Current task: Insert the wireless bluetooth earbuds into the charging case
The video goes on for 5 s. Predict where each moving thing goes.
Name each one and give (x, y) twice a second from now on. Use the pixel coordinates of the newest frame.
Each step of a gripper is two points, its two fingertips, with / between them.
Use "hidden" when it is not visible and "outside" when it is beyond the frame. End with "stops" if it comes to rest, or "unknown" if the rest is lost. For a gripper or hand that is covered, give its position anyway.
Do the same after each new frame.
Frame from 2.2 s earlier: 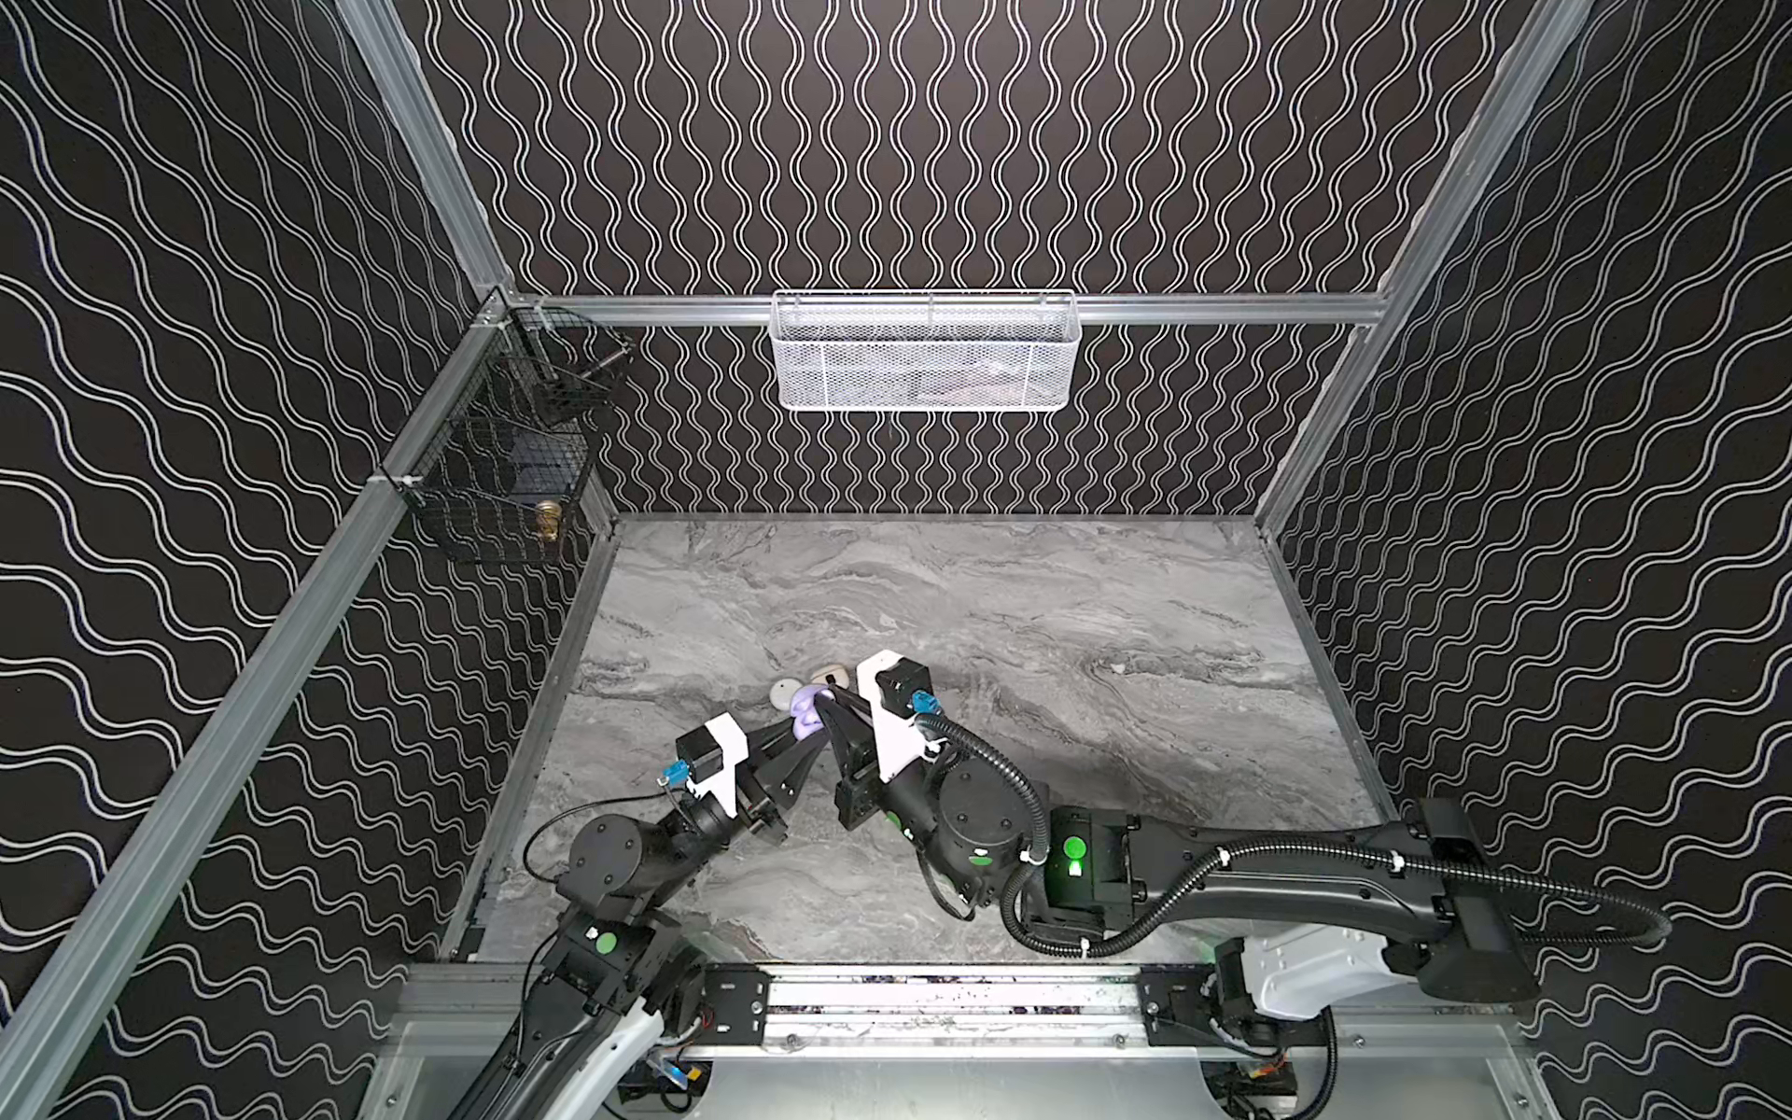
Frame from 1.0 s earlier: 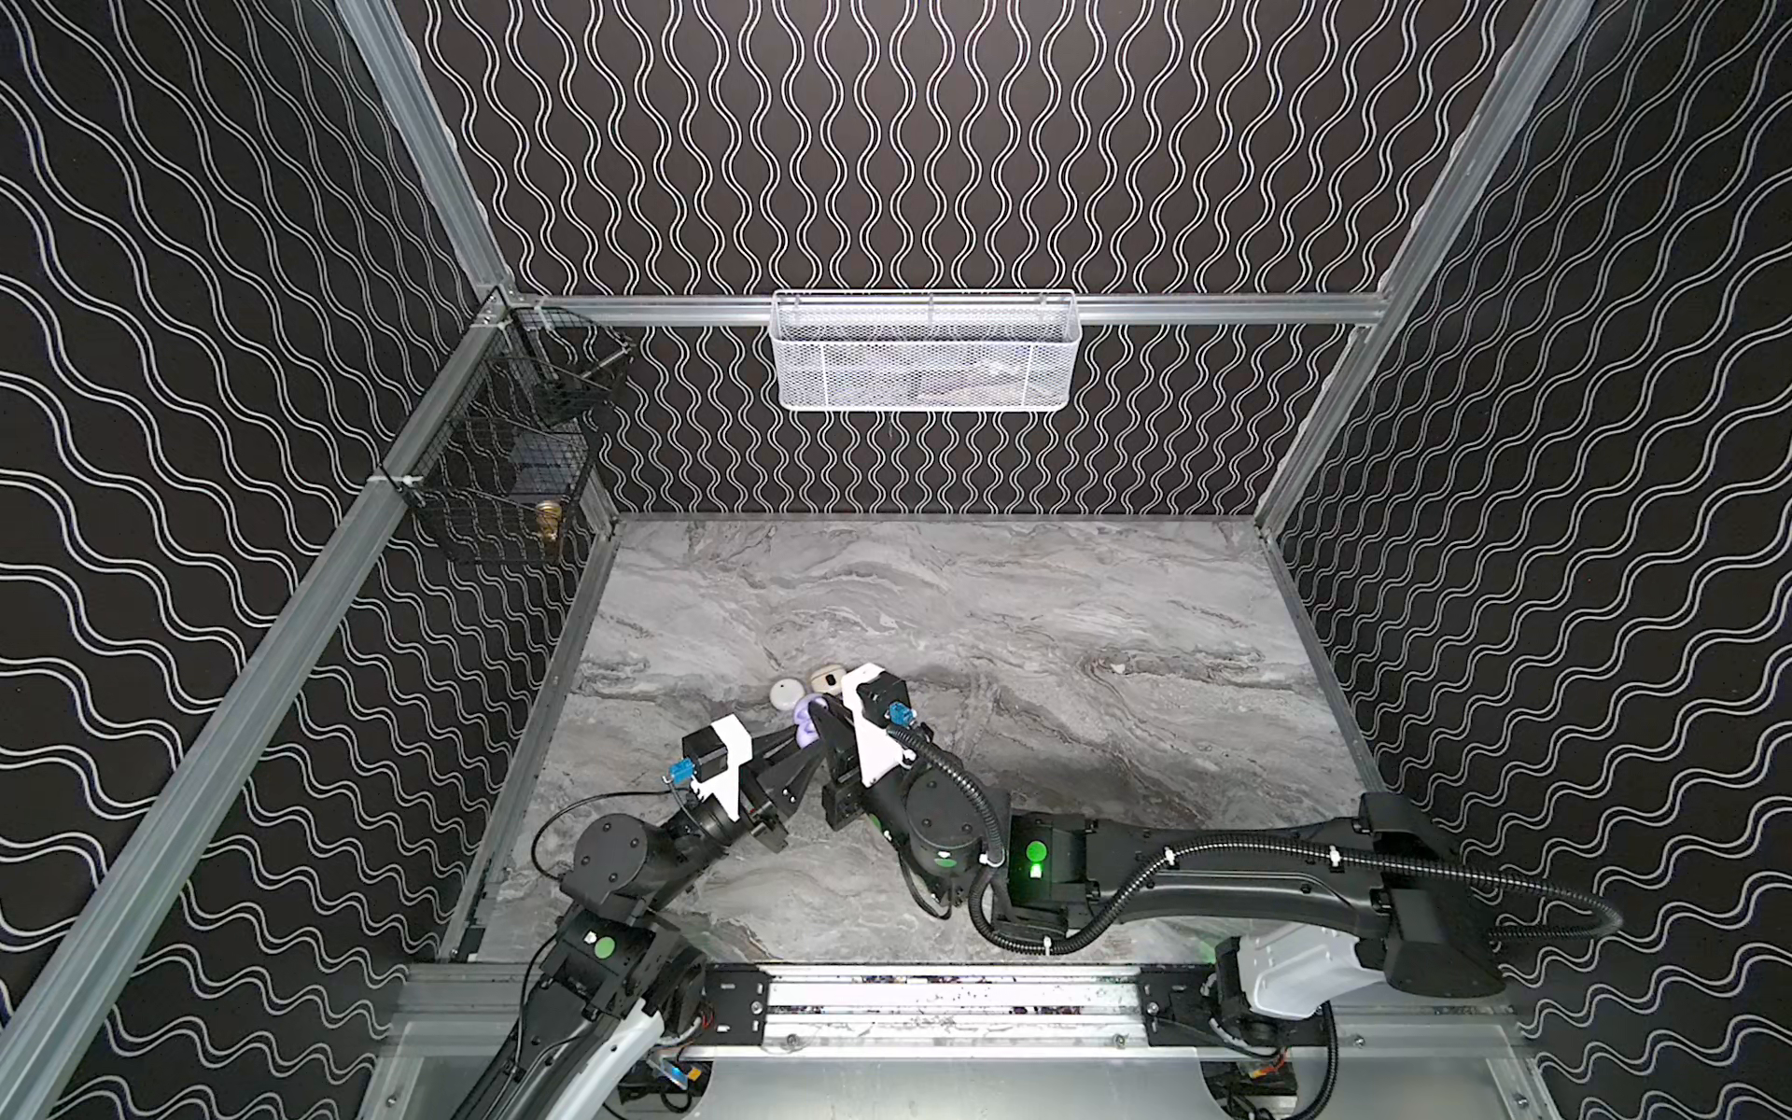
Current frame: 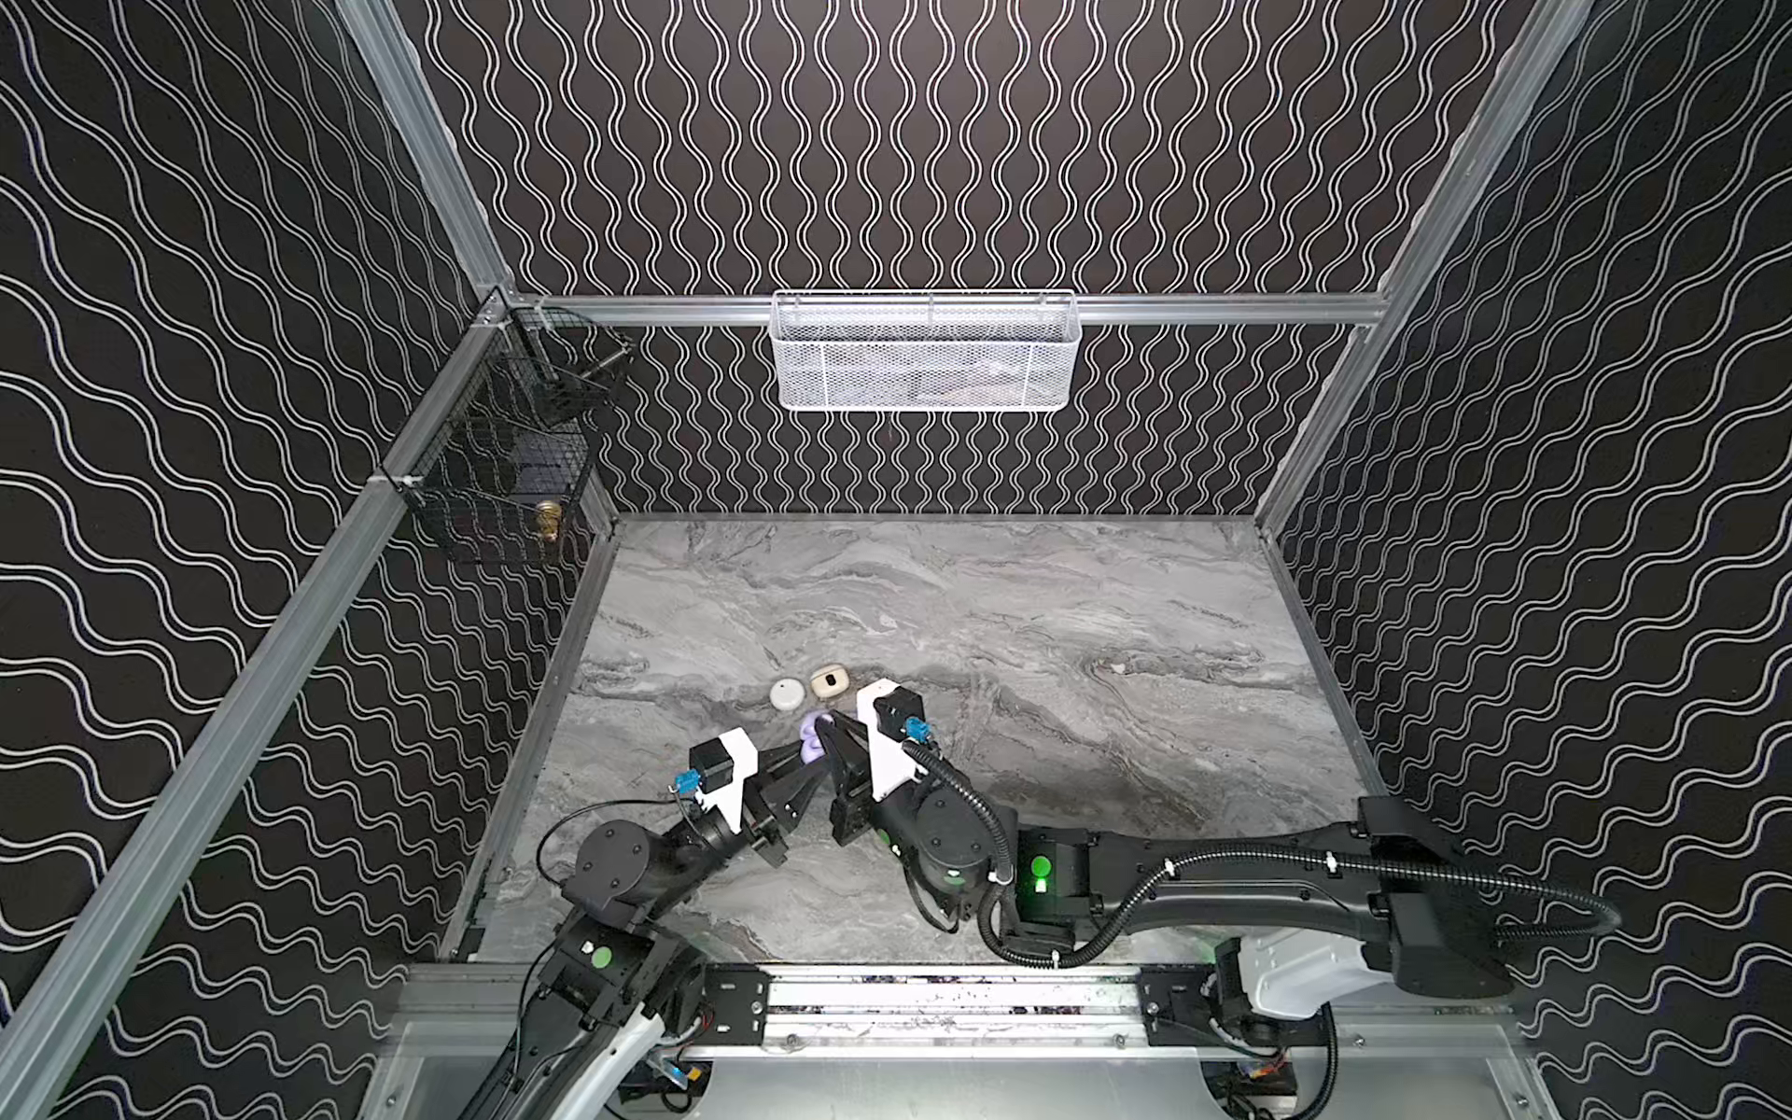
purple charging case: (818, 736) (824, 744) (830, 752) (827, 749) (823, 742) (849, 742) (860, 748) stops
purple earbud: (818, 720) (826, 729) (838, 745) (840, 756) (844, 755) (894, 721) (895, 739) (885, 764) hidden hidden hidden
robot's left gripper: (822, 741)/(830, 752) (825, 746)/(833, 757) (834, 761)/(842, 774) (826, 758)/(834, 770) (823, 753)/(831, 765) (848, 748)/(855, 762) (861, 757)/(867, 772) stops
robot's right gripper: (821, 723)/(829, 718) (823, 728)/(831, 724) (842, 749)/(850, 744) (841, 771)/(849, 766) (841, 767)/(850, 761) (896, 714)/(904, 707) (910, 768)/(917, 761) (884, 779)/(891, 771) (879, 770)/(886, 762) stops

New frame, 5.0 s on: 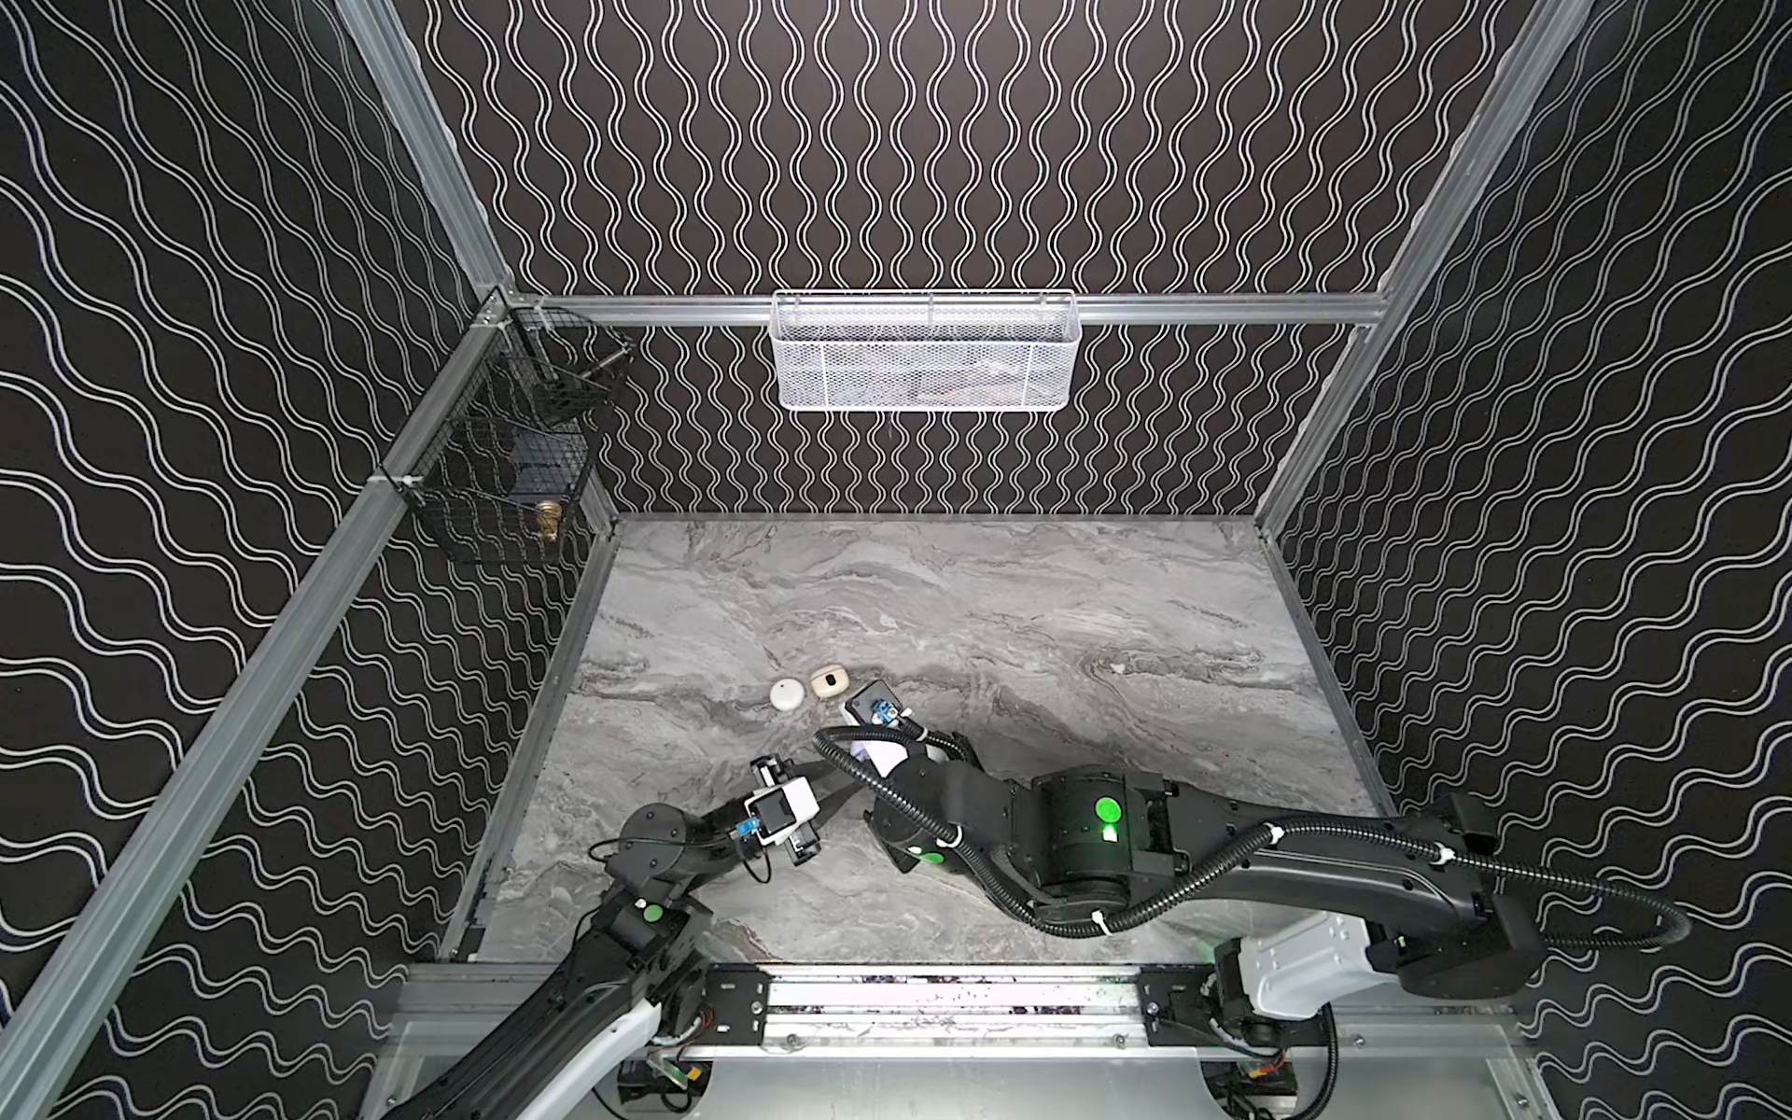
purple charging case: (874, 753) (879, 753) (879, 753) (879, 753) (876, 747) (870, 732) (818, 670) (785, 678) (753, 686) stops
robot's left gripper: (870, 757)/(877, 771) (874, 760)/(881, 773) (875, 757)/(882, 771) (878, 757)/(885, 771) (875, 752)/(882, 766) (873, 742)/(881, 755) (814, 672)/(825, 678) (758, 691)/(768, 693) stops
robot's right gripper: (871, 760)/(878, 753) (878, 765)/(885, 758) (886, 768)/(893, 761) (882, 768)/(889, 762) (886, 763)/(908, 744) (935, 741)/(954, 728) (940, 739)/(969, 725) (882, 848)/(922, 817) (859, 851)/(899, 817) (855, 889)/(889, 854) (864, 894)/(895, 864)

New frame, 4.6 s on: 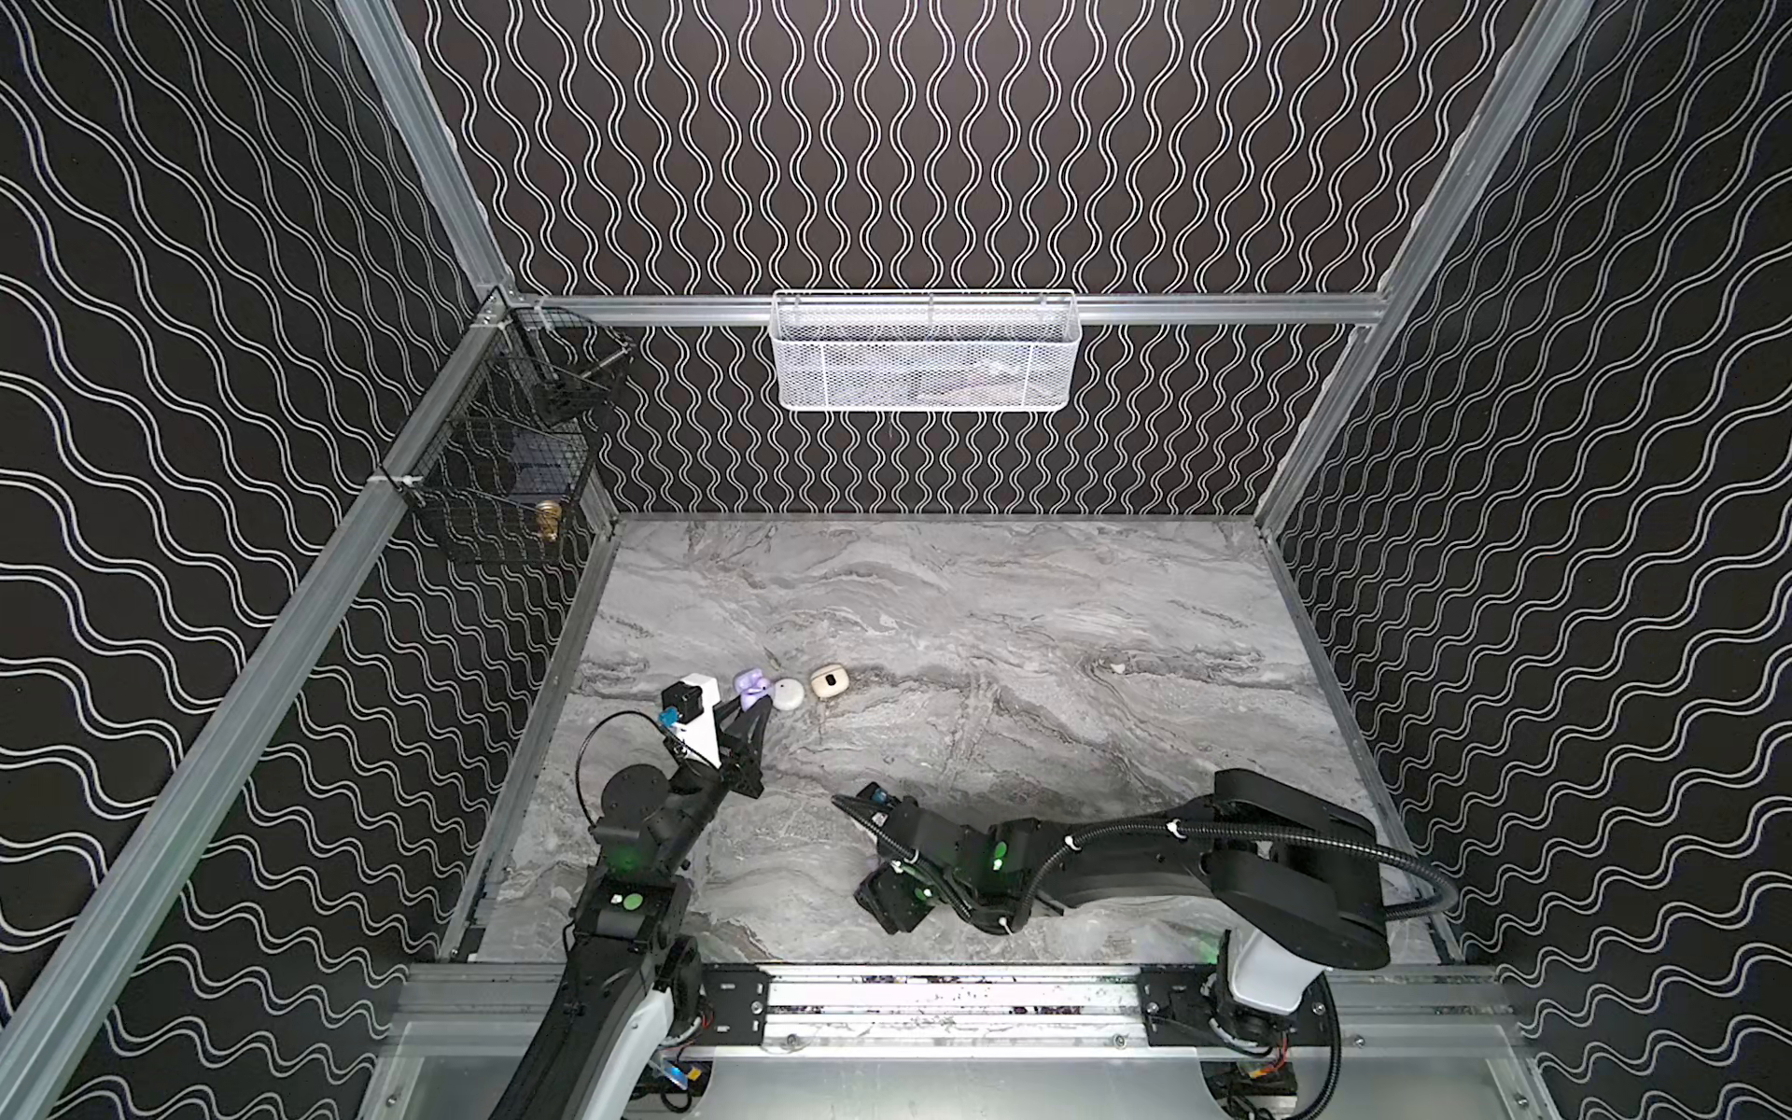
purple charging case: (753, 686) (750, 686) (740, 688) (737, 689) (739, 689) (742, 688) (743, 686) (755, 687) (783, 698) (790, 707) (782, 713)
robot's left gripper: (755, 696)/(766, 699) (754, 696)/(765, 699) (739, 696)/(750, 698) (740, 697)/(750, 699) (744, 699)/(754, 701) (746, 697)/(757, 700) (747, 698)/(758, 701) (758, 698)/(768, 702) (793, 700)/(801, 708) (797, 717)/(804, 729) (791, 722)/(798, 735)
robot's right gripper: (858, 898)/(891, 863) (861, 886)/(893, 855) (868, 870)/(886, 850) (878, 859)/(887, 850) (870, 855)/(886, 838) (877, 850)/(890, 837) (883, 854)/(896, 843) (894, 858)/(904, 851) (887, 773)/(895, 767) (840, 722)/(845, 712) (782, 700)/(788, 690)

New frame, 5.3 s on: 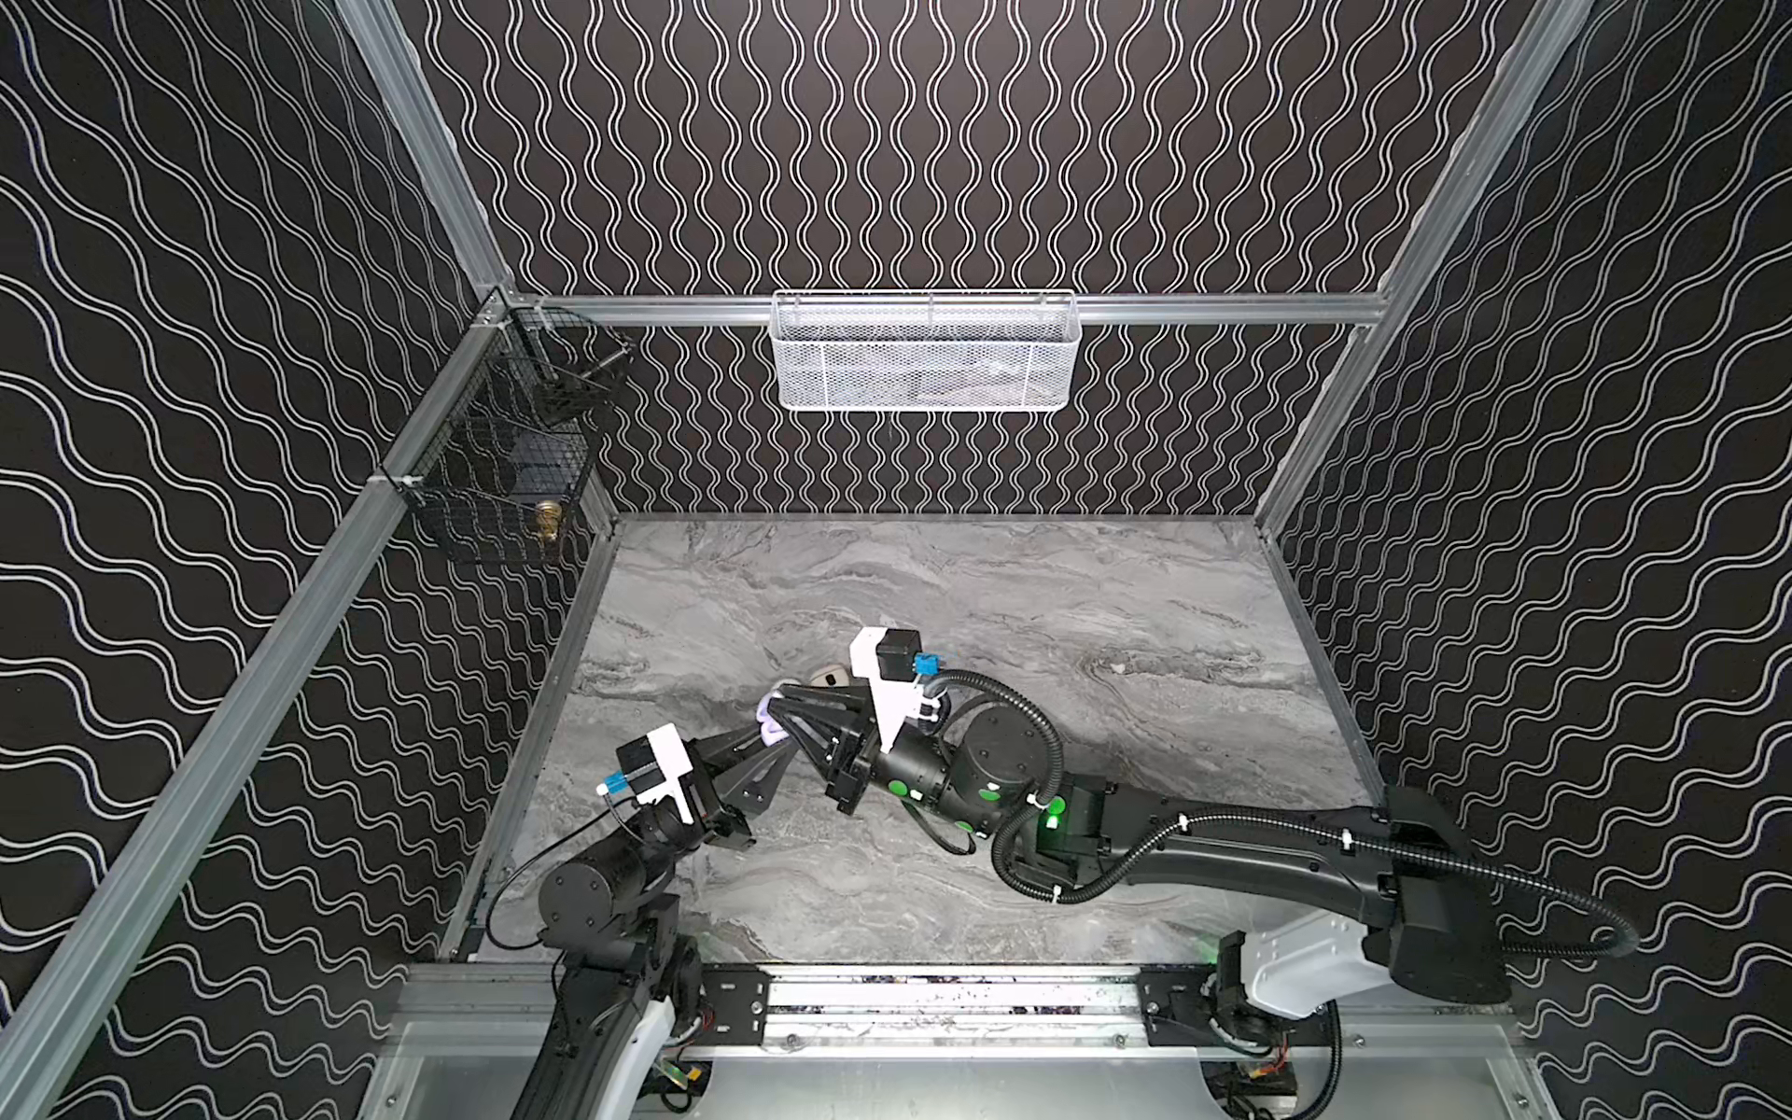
purple earbud: (773, 708) (773, 708) (773, 712) (773, 718) (768, 722) (776, 725) (785, 729) (797, 729) (795, 736) stops
robot's right gripper: (774, 702)/(781, 693) (774, 707)/(781, 699) (779, 707)/(786, 699) (777, 714)/(784, 708) (772, 718)/(779, 712) (780, 722)/(788, 717) (791, 725)/(798, 719) (808, 722)/(813, 717) (801, 737)/(807, 732) stops

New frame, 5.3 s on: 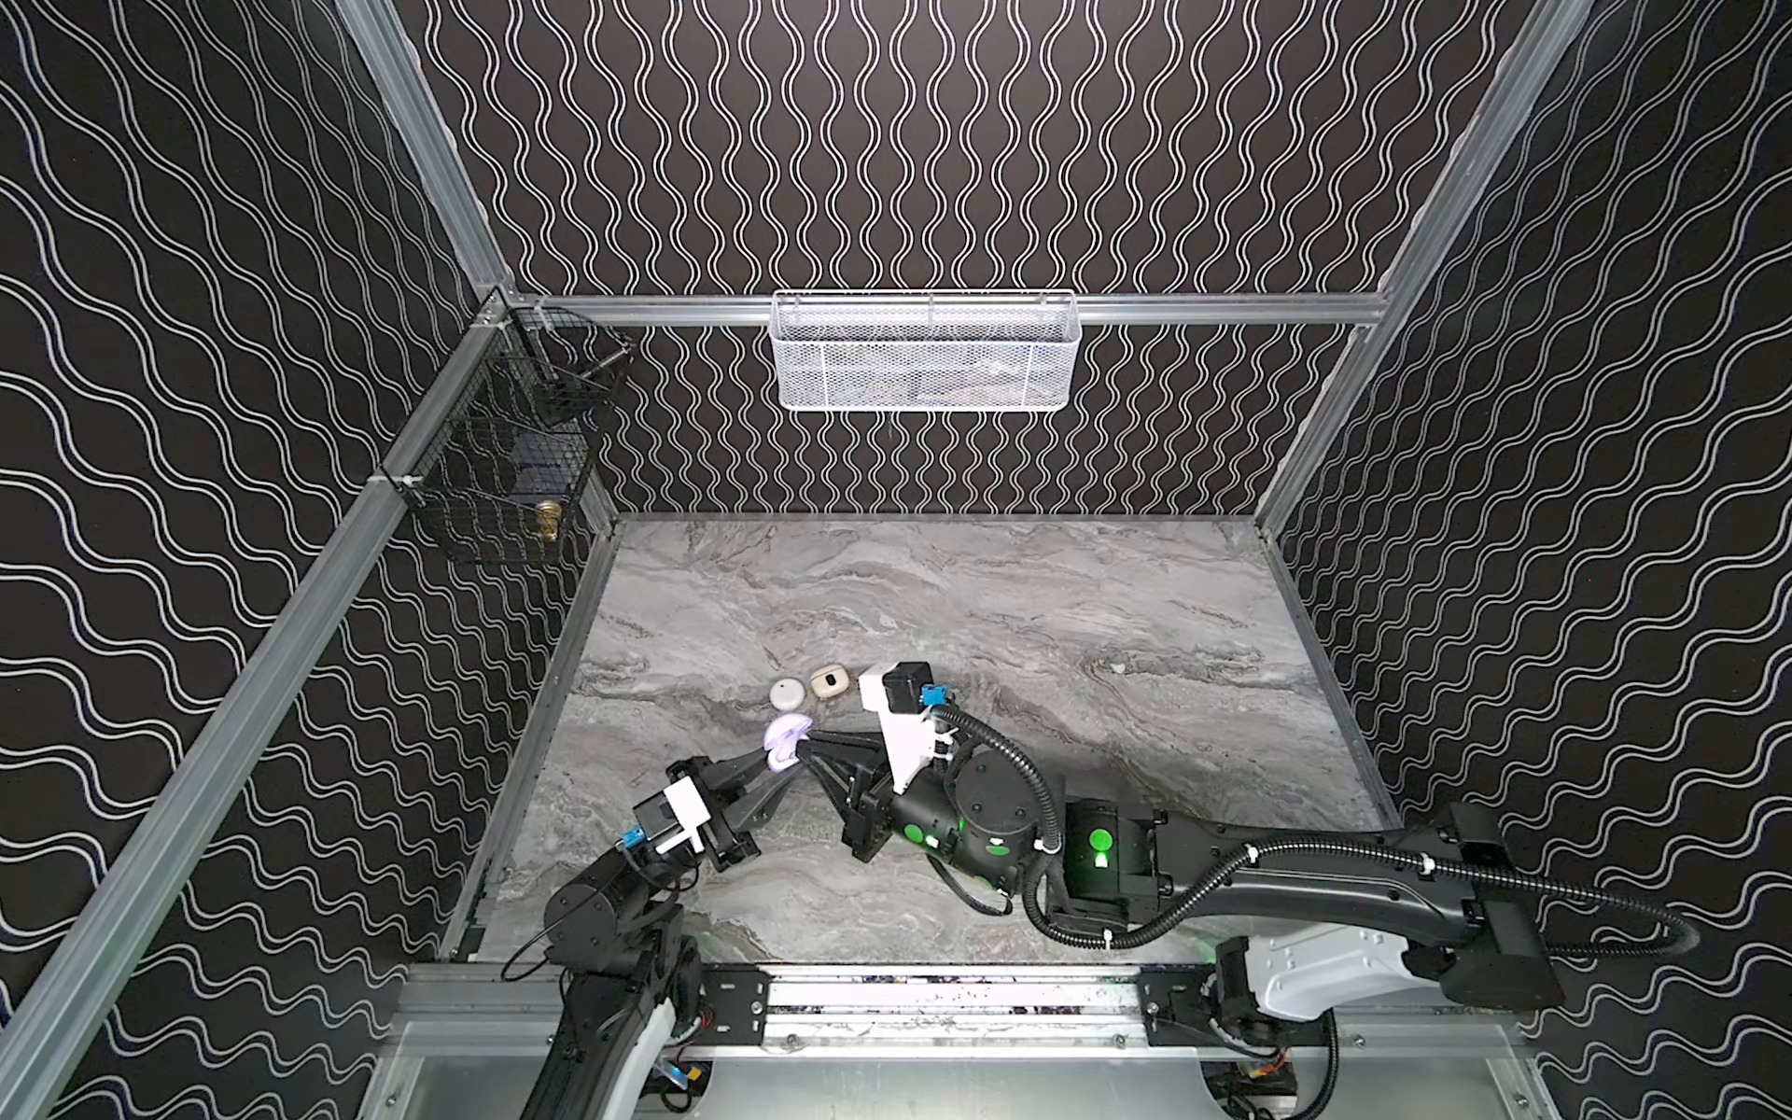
purple charging case: (787, 739) (787, 739) (790, 736) (795, 730) (793, 729) (794, 728) (797, 732) (805, 735) (809, 740) (866, 739) (899, 743)
robot's left gripper: (793, 744)/(801, 758) (793, 744)/(801, 757) (795, 747)/(802, 761) (801, 727)/(808, 740) (798, 737)/(806, 751) (798, 732)/(805, 745) (797, 736)/(805, 750) (808, 739)/(814, 753) (813, 747)/(818, 761) (839, 711)/(844, 718) (898, 761)/(906, 762)
robot's right gripper: (803, 743)/(809, 737) (797, 739)/(804, 733) (790, 741)/(819, 718) (802, 726)/(822, 712) (841, 736)/(842, 736) (806, 744)/(806, 744) (796, 741)/(797, 741) (853, 678)/(857, 675) (809, 723)/(812, 717) (954, 654)/(988, 637) (1225, 672)/(1296, 715)

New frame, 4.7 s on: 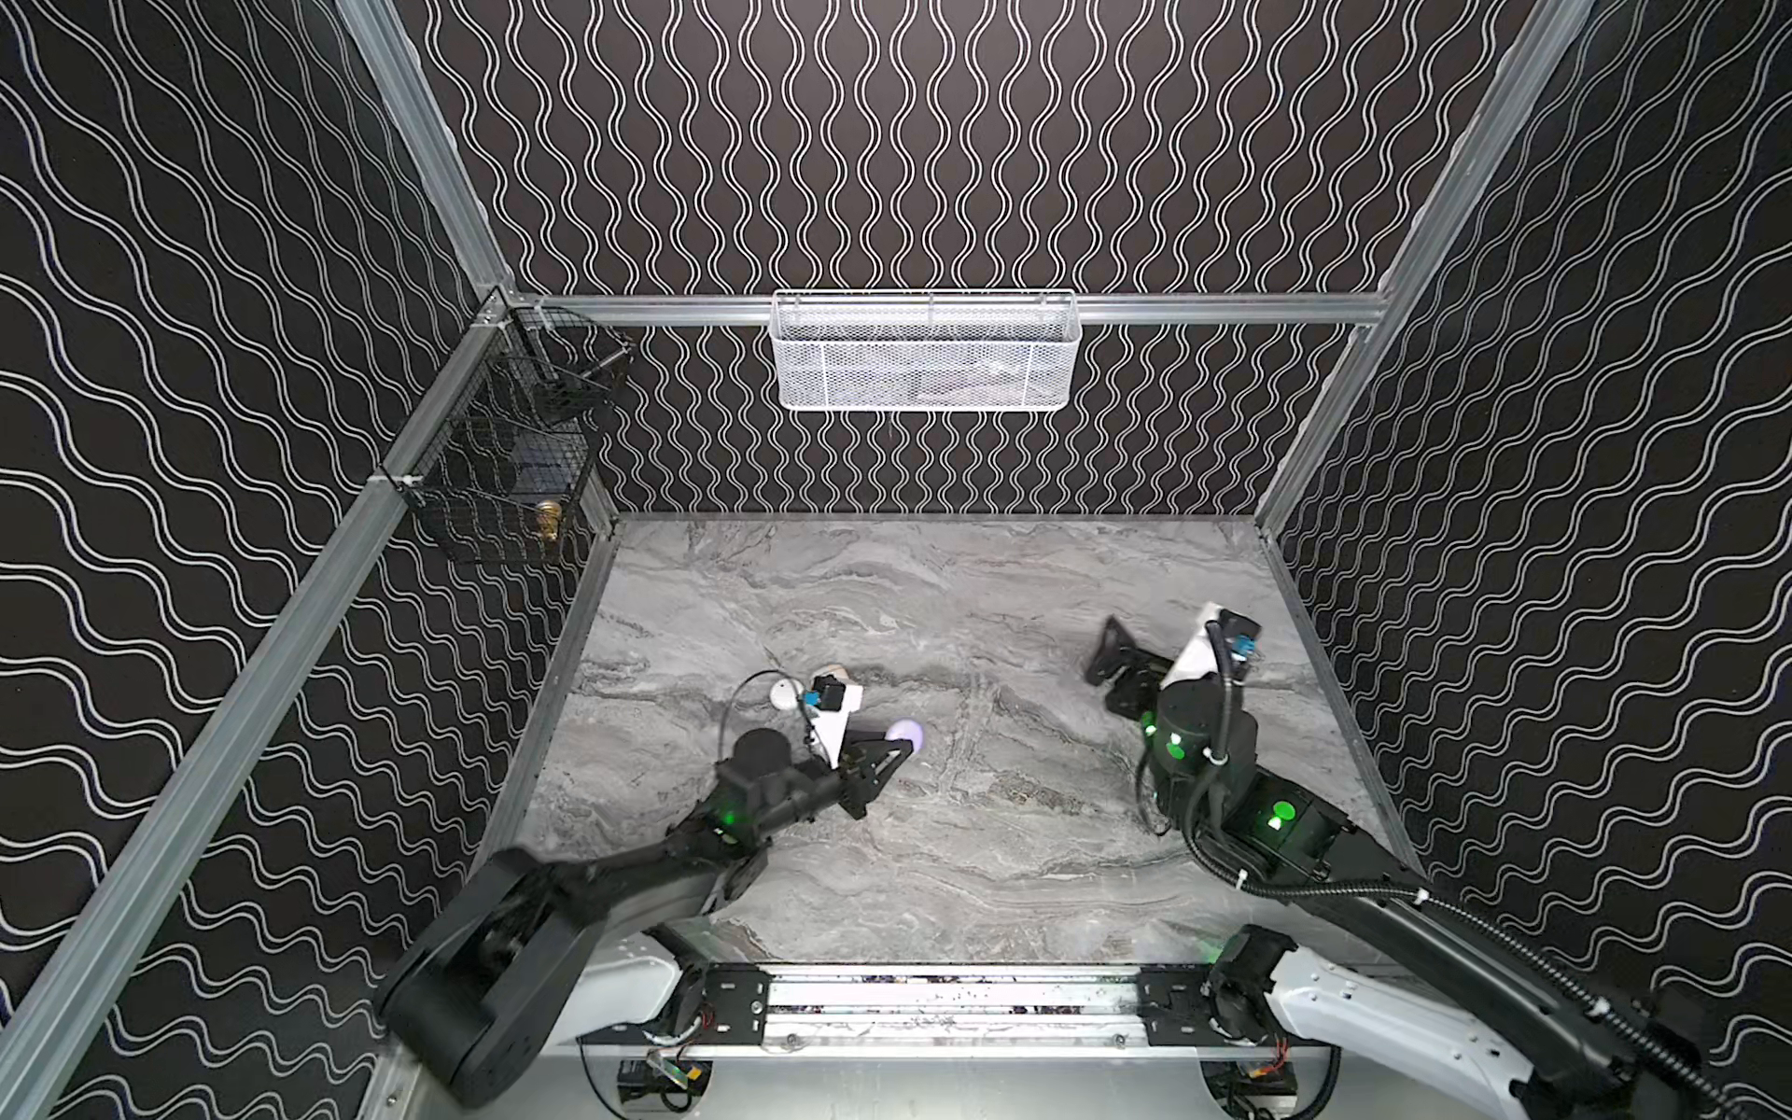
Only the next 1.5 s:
robot's left gripper: (901, 738)/(908, 742) (878, 748)/(916, 755) (717, 680)/(789, 674) (654, 686)/(723, 675)
robot's right gripper: (1105, 620)/(1180, 645) (1208, 691)/(1278, 725) (1190, 661)/(1263, 684) (1182, 675)/(1254, 691)

